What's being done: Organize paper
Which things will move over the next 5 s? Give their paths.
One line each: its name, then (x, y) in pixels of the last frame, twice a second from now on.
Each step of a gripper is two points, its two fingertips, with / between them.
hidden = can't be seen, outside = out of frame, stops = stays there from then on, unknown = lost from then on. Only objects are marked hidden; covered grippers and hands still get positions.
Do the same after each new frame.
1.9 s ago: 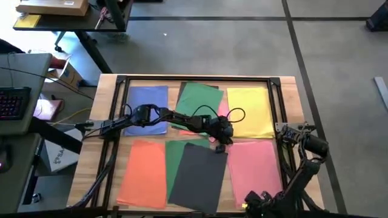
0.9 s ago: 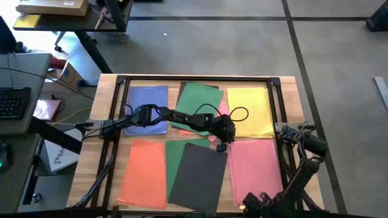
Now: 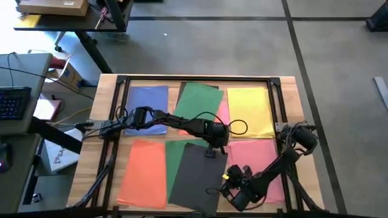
left gripper: (224, 154)/(226, 143) (222, 153)/(224, 140) (215, 146)/(218, 134) (178, 139)/(180, 127) (164, 151)/(168, 139) (160, 158)/(165, 147) (156, 163)/(161, 152) (146, 172)/(151, 162) stops
right gripper: (225, 176)/(235, 169) (226, 173)/(236, 166) (232, 179)/(241, 171) (238, 181)/(247, 173) (244, 181)/(253, 173) (239, 182)/(249, 174) (214, 176)/(222, 168) (191, 161)/(195, 151) (193, 158)/(197, 150) (194, 156)/(198, 149) (194, 154)/(198, 146)

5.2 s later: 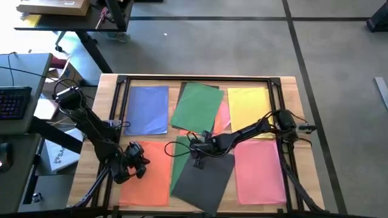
black paper sheet: (204, 177) (204, 177) (204, 177) (204, 177) (204, 177) (204, 177) (204, 177) (205, 177) (208, 175) (209, 170) (205, 168)
left gripper: (143, 171)/(149, 162) (153, 165)/(159, 154) (165, 152)/(172, 142) (171, 148)/(179, 139) (173, 151)/(183, 143) (175, 158)/(185, 151) (175, 160)/(185, 154) (176, 158)/(187, 152) (182, 155)/(190, 149) (188, 151)/(191, 146) (188, 148)/(191, 145)
right gripper: (194, 153)/(198, 145) (204, 149)/(207, 139) (210, 144)/(214, 135) (206, 145)/(210, 137) (203, 148)/(207, 140) (212, 150)/(216, 142) (214, 151)/(219, 143) (214, 152)/(218, 145) (214, 150)/(217, 146) (214, 146)/(217, 143) (211, 144)/(214, 141)

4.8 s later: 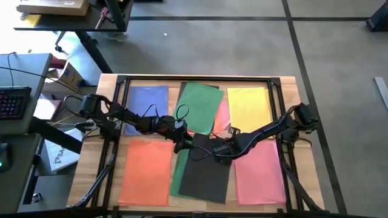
black paper sheet: (207, 168) (202, 167) (199, 171) (199, 171) (199, 171) (200, 170) (196, 157) (167, 125) (156, 119) stops
left gripper: (189, 148)/(192, 145) (187, 147)/(190, 145) (188, 147)/(190, 145) (188, 147)/(191, 145) (188, 147)/(191, 145) (189, 147)/(191, 144) (183, 138)/(185, 135) (157, 112)/(159, 109) (153, 111)/(154, 108) (154, 112)/(157, 109) (154, 115)/(158, 109)
right gripper: (213, 145)/(215, 142) (209, 144)/(213, 140) (217, 138)/(220, 129) (219, 140)/(222, 130) (221, 141)/(225, 132) (224, 144)/(230, 135) (231, 143)/(238, 136) (228, 142)/(236, 134) (215, 139)/(222, 130) (207, 139)/(212, 132) (202, 136)/(206, 131)

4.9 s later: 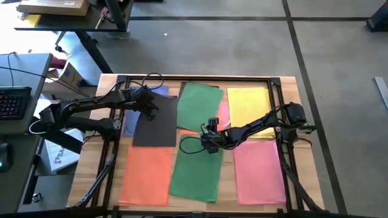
black paper sheet: (155, 119) (167, 125) (170, 128) (170, 128) (170, 128) (170, 128) (170, 128) (169, 127) (165, 127) stops
green paper sheet: (197, 108) (198, 106) (198, 106) (200, 108) (204, 112) (205, 113) (209, 114) (211, 112) (213, 119) (212, 122) (209, 133)
left gripper: (155, 114)/(159, 109) (152, 115)/(154, 107) (152, 119)/(155, 108) (178, 124)/(177, 113) (189, 139)/(192, 129) (198, 140)/(197, 130) (198, 137)/(198, 130) (199, 133)/(200, 131) (203, 139)/(204, 137) (203, 141)/(204, 139) (192, 150)/(193, 148)
right gripper: (202, 137)/(206, 131) (203, 133)/(206, 128) (204, 132)/(206, 128) (203, 134)/(206, 132) (205, 138)/(207, 136) (206, 139)/(208, 137) (210, 140)/(213, 136) (213, 151)/(222, 146) (210, 144)/(217, 140) (212, 142)/(216, 140) (212, 153)/(215, 151)

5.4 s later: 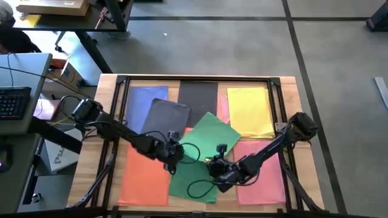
green paper sheet: (207, 141) (199, 154) (197, 159) (197, 160) (197, 163) (198, 166) stops
left gripper: (183, 157)/(184, 154) (173, 171)/(174, 169) (175, 182)/(175, 180) (177, 184)/(177, 181) (177, 186)/(177, 183) (174, 187)/(174, 184) (174, 186)/(174, 183) (174, 185)/(174, 183) (174, 185)/(174, 182) (175, 185)/(174, 183) (177, 187)/(175, 184)
right gripper: (212, 162)/(215, 160) (210, 171)/(213, 170) (210, 174)/(214, 171) (217, 178)/(219, 170) (223, 179)/(223, 169) (223, 178)/(224, 168) (222, 174)/(224, 165) (221, 167)/(224, 159) (222, 163)/(225, 155) stops

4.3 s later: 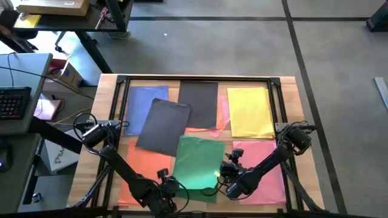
left gripper: (174, 185)/(174, 182) (176, 186)/(175, 183) (179, 187)/(175, 184) (181, 188)/(174, 184) (181, 191)/(170, 186) (179, 195)/(168, 191) (178, 193)/(168, 189) (176, 191)/(168, 187) (171, 189)/(166, 185) (169, 185)/(164, 182) (168, 182)/(158, 176)
right gripper: (222, 162)/(226, 154) (224, 162)/(227, 155) (225, 163)/(229, 156) (225, 165)/(229, 158) (223, 168)/(227, 160) (221, 169)/(225, 162) (220, 174)/(225, 167) (218, 181)/(223, 176) (213, 195)/(218, 191) stops

